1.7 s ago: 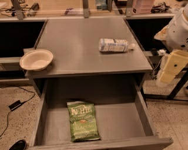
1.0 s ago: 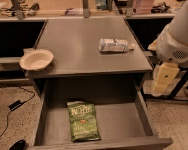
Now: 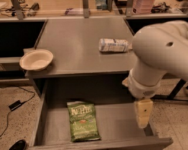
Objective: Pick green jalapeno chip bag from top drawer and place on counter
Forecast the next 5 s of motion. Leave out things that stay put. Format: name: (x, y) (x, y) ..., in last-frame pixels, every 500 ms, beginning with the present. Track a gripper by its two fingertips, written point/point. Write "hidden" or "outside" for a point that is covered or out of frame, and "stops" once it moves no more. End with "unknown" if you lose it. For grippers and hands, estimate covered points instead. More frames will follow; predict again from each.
green jalapeno chip bag: (83, 122) (83, 122) (83, 122) (83, 122) (83, 122) (83, 122) (83, 122) (83, 122) (81, 122) (78, 123) (78, 123)
robot gripper: (123, 83)/(142, 127) (107, 90)/(134, 131) (100, 93)/(130, 133) (95, 94)/(125, 130) (87, 96)/(119, 125) (77, 100)/(111, 121) (69, 106)/(104, 121) (65, 115)/(97, 124) (68, 122)/(88, 126) (71, 123)/(79, 124) (76, 115)/(81, 117)

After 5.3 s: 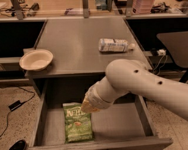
green jalapeno chip bag: (78, 123) (78, 123) (78, 123) (77, 123) (74, 124) (73, 124) (71, 124) (77, 116) (90, 96) (101, 76) (98, 55)
robot gripper: (81, 110)/(86, 112) (85, 110)/(92, 113) (75, 112)/(91, 118) (62, 115)/(94, 124) (61, 125)/(86, 129) (65, 127)/(84, 129) (67, 126)/(78, 127) (75, 118)/(83, 120) (89, 98)/(98, 102) (100, 79)/(110, 84) (98, 58)/(108, 64)

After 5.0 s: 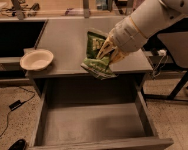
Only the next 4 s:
green jalapeno chip bag: (98, 55) (93, 52) (88, 49) (82, 42) (73, 27) (65, 16) (63, 13) (71, 26) (87, 39)
robot gripper: (98, 58)/(108, 64) (93, 55)/(101, 61) (88, 52)/(95, 58) (82, 44)/(88, 50) (74, 28)/(80, 35) (66, 17)/(70, 24) (64, 12)/(69, 21) (63, 1)/(72, 28) (67, 0)/(74, 32)

